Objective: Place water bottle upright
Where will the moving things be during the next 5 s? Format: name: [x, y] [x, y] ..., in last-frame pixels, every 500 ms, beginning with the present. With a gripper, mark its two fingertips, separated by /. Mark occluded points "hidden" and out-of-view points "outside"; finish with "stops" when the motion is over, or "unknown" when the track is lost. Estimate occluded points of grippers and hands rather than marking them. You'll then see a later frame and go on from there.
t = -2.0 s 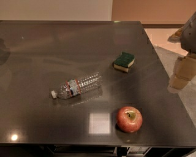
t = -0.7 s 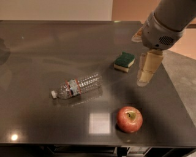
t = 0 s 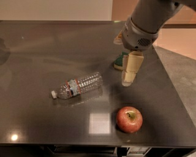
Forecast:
clear plastic water bottle: [78, 86] [78, 86] [78, 86] [78, 86] [78, 86] [78, 86] [78, 86] [78, 86] [78, 86] [78, 83] [79, 75]
robot gripper with beige fingers: [126, 85]/[115, 42] [119, 86]/[105, 44] [114, 89]/[98, 47] [108, 93]/[90, 52] [101, 96]/[82, 58] [93, 99]/[74, 63] [86, 102]/[70, 68] [80, 101]/[69, 75] [74, 99]/[68, 82] [73, 94]/[68, 80] [73, 84]/[68, 70]

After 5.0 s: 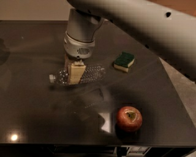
clear plastic water bottle: [79, 75] [78, 65] [78, 57] [80, 54] [83, 56] [86, 60] [89, 65] [91, 66] [92, 67] [93, 67] [85, 79]
robot gripper with beige fingers: [73, 84]/[68, 70] [72, 72]/[69, 57] [70, 62]/[69, 48] [72, 55]/[74, 41] [76, 56]/[80, 42] [81, 59]/[85, 47] [85, 64]/[89, 52] [87, 66]/[92, 54] [89, 67]/[95, 55] [89, 68]/[96, 55] [96, 83]/[97, 48]

